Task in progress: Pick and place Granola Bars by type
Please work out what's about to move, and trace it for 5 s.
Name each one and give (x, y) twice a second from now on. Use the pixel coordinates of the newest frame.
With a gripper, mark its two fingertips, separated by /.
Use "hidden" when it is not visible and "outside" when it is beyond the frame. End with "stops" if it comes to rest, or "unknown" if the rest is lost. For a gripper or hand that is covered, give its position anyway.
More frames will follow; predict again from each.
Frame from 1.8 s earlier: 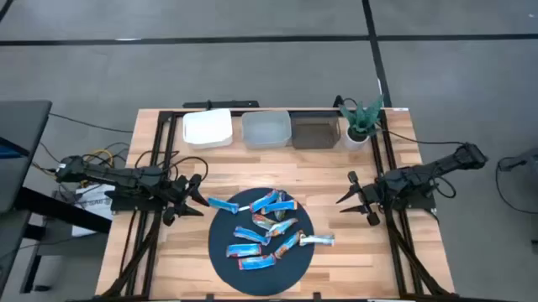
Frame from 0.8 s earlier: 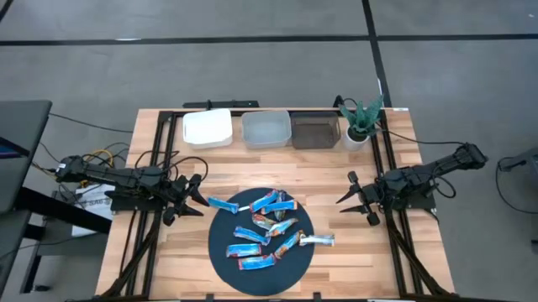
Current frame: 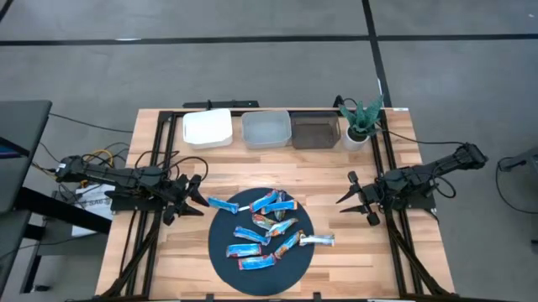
robot's left gripper: (209, 207)/(204, 215) (214, 186)/(212, 187) (210, 167)/(209, 170) (220, 163)/(221, 167) (223, 164)/(224, 167) (222, 165)/(224, 167) (222, 165)/(224, 168) (224, 176)/(227, 181) (215, 194)/(218, 202) (214, 198)/(214, 207) (219, 200)/(219, 207)
robot's right gripper: (340, 212)/(336, 204) (340, 212)/(336, 204) (339, 210)/(336, 202) (357, 187)/(350, 183) (360, 163)/(353, 162) (362, 161)/(355, 160) (360, 160)/(353, 158) (332, 177)/(333, 172) (313, 191)/(315, 185) (308, 190)/(310, 184) (307, 190)/(309, 184)

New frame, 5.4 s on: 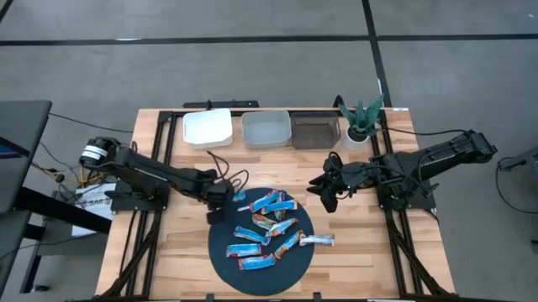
blue granola bar: (230, 198) (219, 144) (199, 117) (205, 124) (208, 132) stops
robot's left gripper: (220, 198)/(221, 201) (215, 151)/(218, 152) (198, 129)/(201, 129) (203, 126)/(207, 127) (213, 129)/(218, 131) (238, 186)/(237, 191) (235, 210)/(234, 216) (240, 225)/(240, 232) (244, 227)/(243, 233) (246, 224)/(244, 236) (253, 227)/(252, 238)
robot's right gripper: (307, 190)/(309, 184) (305, 186)/(307, 181) (304, 179)/(307, 173) (304, 179)/(307, 174) (304, 179)/(307, 174) (306, 180)/(308, 174) (309, 211)/(309, 204) (308, 217)/(307, 210) stops

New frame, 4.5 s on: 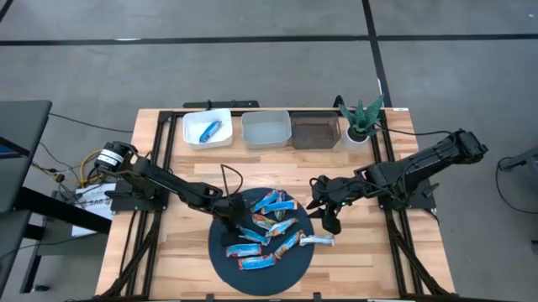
blue granola bar: (252, 236) (255, 232) (257, 229) (260, 226) (228, 155) (214, 131) (207, 119) (208, 122) (215, 134) hidden (216, 135)
robot's left gripper: (246, 224)/(244, 236) (253, 227)/(252, 238) (254, 232)/(253, 234) (257, 222)/(257, 222) (228, 158)/(228, 158) (196, 126)/(196, 126) (207, 125)/(207, 125) (203, 123)/(204, 124) (213, 127)/(219, 129) (248, 169)/(249, 173) (263, 180)/(265, 183)
robot's right gripper: (308, 217)/(307, 210) (308, 217)/(308, 210) (308, 217)/(308, 210) (308, 217)/(308, 210) (307, 216)/(307, 209) (300, 205)/(300, 198) (292, 173)/(295, 166) (291, 164)/(294, 158) (291, 164)/(294, 157) (292, 175)/(295, 169) (300, 187)/(302, 180)

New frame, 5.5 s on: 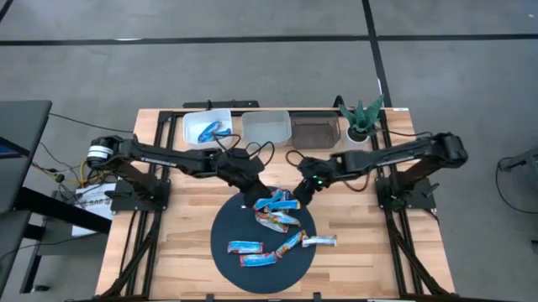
dark granola bar: (284, 204) (284, 204) (284, 204) (284, 206) (286, 207) (290, 199) (297, 186) (302, 178) (305, 174) (302, 173) (299, 173)
robot's left gripper: (271, 194)/(272, 197) (261, 191)/(262, 195) (259, 192)/(260, 196) (259, 192)/(260, 196) (259, 192)/(260, 196) (259, 192)/(260, 196) (259, 192)/(259, 196) (260, 184)/(261, 188) stops
robot's right gripper: (296, 192)/(300, 188) (287, 193)/(292, 189) (283, 191)/(291, 186) (281, 199)/(288, 194) (288, 199)/(288, 198) (291, 199)/(291, 199) (289, 187)/(289, 187) (288, 171)/(288, 171) (293, 171)/(294, 170) (303, 171)/(312, 163) (304, 179)/(313, 170)

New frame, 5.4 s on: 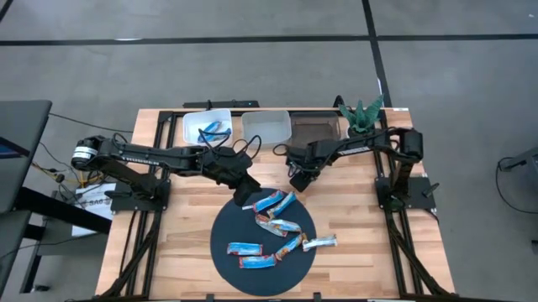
dark granola bar: (296, 173) (283, 168) (272, 160) (264, 149) (258, 143) (256, 142) (256, 144) (255, 147) (229, 130) (200, 115) (194, 121)
robot's left gripper: (260, 186)/(262, 190) (260, 183)/(262, 186) (255, 166)/(258, 169) (252, 147)/(260, 150) (253, 145)/(261, 149) (253, 141)/(261, 145) (257, 145)/(260, 147) (255, 148)/(257, 149) (233, 138)/(235, 139) (198, 109)/(201, 110) (193, 109)/(201, 112)
robot's right gripper: (304, 180)/(310, 173) (296, 177)/(297, 176) (275, 167)/(276, 166) (268, 158)/(269, 156) (263, 155)/(264, 154) (260, 155)/(261, 154) (259, 158)/(260, 157) (259, 160)/(261, 157) (272, 162)/(278, 156) (276, 164)/(282, 158) (276, 164)/(281, 159)

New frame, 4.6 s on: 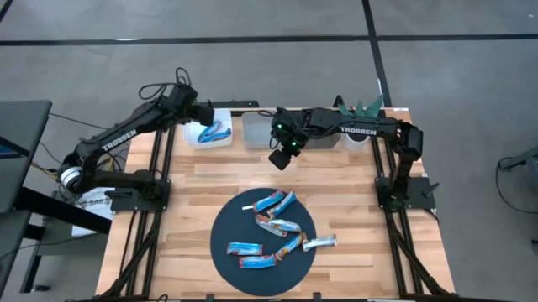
dark granola bar: (194, 112) (193, 123) hidden hidden (194, 123) stops
white and blue granola bar: (319, 242) (319, 242) (319, 242) (319, 242) (319, 242) (319, 242) (319, 242) (319, 242) (319, 241) (311, 191) (303, 142)
robot's left gripper: (196, 110)/(200, 111) (194, 110)/(203, 113) (217, 128)/(222, 132) (238, 164)/(239, 170) (249, 183)/(249, 189) stops
robot's right gripper: (276, 164)/(282, 158) (276, 164)/(281, 159) (284, 177)/(286, 171) (300, 193)/(300, 187) (323, 199)/(323, 193) (336, 225)/(334, 217) (336, 245)/(332, 231) (325, 249)/(323, 236) (323, 243)/(322, 237) (308, 219)/(308, 217) (301, 147)/(302, 146)

